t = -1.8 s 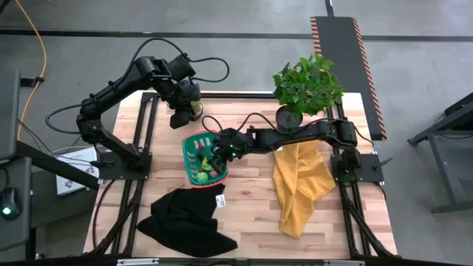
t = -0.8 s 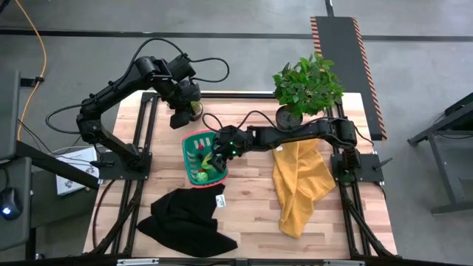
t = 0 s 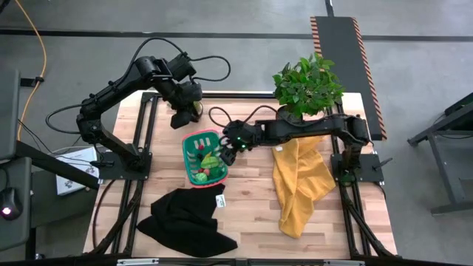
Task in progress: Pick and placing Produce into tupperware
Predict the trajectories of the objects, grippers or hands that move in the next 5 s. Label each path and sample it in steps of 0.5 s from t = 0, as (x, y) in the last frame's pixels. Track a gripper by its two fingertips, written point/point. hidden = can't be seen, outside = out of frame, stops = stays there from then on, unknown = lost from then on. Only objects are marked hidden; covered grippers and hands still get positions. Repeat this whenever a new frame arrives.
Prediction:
robot's left gripper: (198, 117)/(197, 122) (206, 118)/(206, 123) (211, 143)/(209, 148) (227, 147)/(226, 152) (229, 143)/(229, 147) (235, 137)/(236, 143) (230, 129)/(232, 134) (222, 117)/(223, 123) (216, 123)/(217, 129) (209, 123)/(211, 129) (210, 126)/(211, 132)
robot's right gripper: (219, 152)/(225, 143) (238, 152)/(245, 142) (254, 150)/(262, 140) (265, 162)/(273, 154) (262, 160)/(270, 153) (263, 151)/(271, 144) (258, 146)/(267, 142) (256, 141)/(265, 137) (253, 142)/(263, 140) (257, 146)/(266, 144) (257, 144)/(266, 142)

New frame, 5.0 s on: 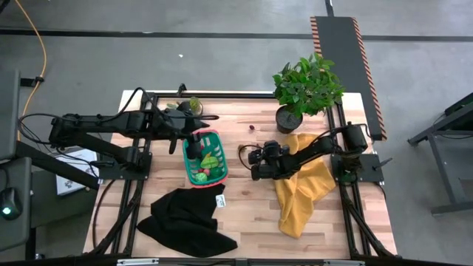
robot's right gripper: (257, 144)/(266, 142) (245, 157)/(253, 154) (238, 163)/(246, 158) (240, 158)/(248, 153) (238, 160)/(248, 154) (239, 154)/(250, 148) (238, 156)/(248, 150) (237, 154)/(248, 148) (236, 153)/(246, 146) stops

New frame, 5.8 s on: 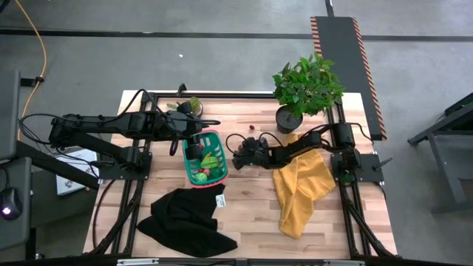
red toy radish with green leaves: (242, 149) (242, 149) (242, 149) (242, 149) (241, 147) (239, 140) (230, 144) (222, 151) (220, 148) (212, 154) (206, 162)
robot's left gripper: (209, 127)/(210, 133) (209, 127)/(210, 133) (209, 127)/(210, 133) (209, 127)/(210, 133) (209, 125)/(210, 132) (202, 118)/(203, 125) (199, 120)/(201, 126) (196, 113)/(198, 119) (191, 118)/(193, 123) (176, 114)/(178, 120) (169, 117)/(171, 122)
robot's right gripper: (236, 153)/(246, 146) (237, 152)/(246, 147) (238, 152)/(245, 147) (238, 151)/(244, 147) (236, 149)/(241, 145) (235, 143)/(240, 140) (226, 148)/(230, 144) (220, 154)/(222, 150) (218, 151)/(223, 146) (213, 158)/(217, 152) (207, 162)/(211, 156)

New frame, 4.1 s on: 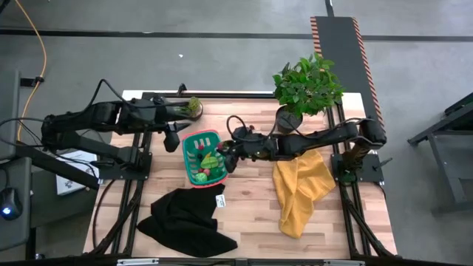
red toy radish with green leaves: (220, 146) (210, 156) (206, 163) (205, 165) (205, 167) (206, 170) stops
robot's left gripper: (189, 118)/(191, 123) (174, 115)/(176, 120) (169, 117)/(171, 123) (168, 118)/(170, 123) (168, 118)/(170, 124) (167, 118)/(169, 124) (167, 118)/(169, 123) (168, 118)/(170, 123) (168, 117)/(171, 123) (169, 117)/(172, 122) (172, 123)/(174, 128)
robot's right gripper: (217, 150)/(221, 145) (211, 159)/(215, 154) (207, 163)/(211, 157) (208, 167)/(212, 161) (206, 167)/(211, 159) (208, 154)/(215, 147) (239, 136)/(250, 130) (257, 142)/(268, 140) (254, 150)/(264, 148) stops

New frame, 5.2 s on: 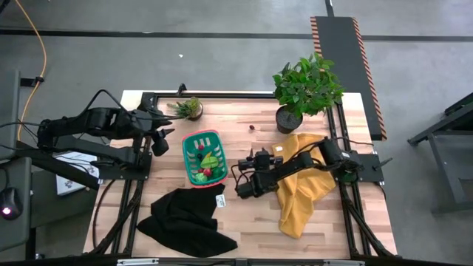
robot's right gripper: (252, 148)/(262, 147) (254, 145)/(263, 145) (253, 146)/(262, 145) (254, 150)/(264, 149) (253, 148)/(262, 147) (248, 145)/(257, 144) (250, 143)/(259, 142) (251, 145)/(260, 144) (251, 140)/(260, 140) stops

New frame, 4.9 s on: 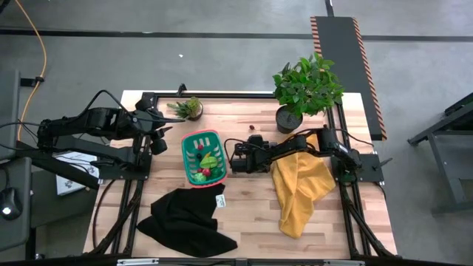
robot's right gripper: (250, 138)/(259, 138) (247, 134)/(256, 134) (248, 132)/(257, 132) (248, 127)/(257, 127) (247, 126)/(256, 125) (248, 127)/(257, 127) stops

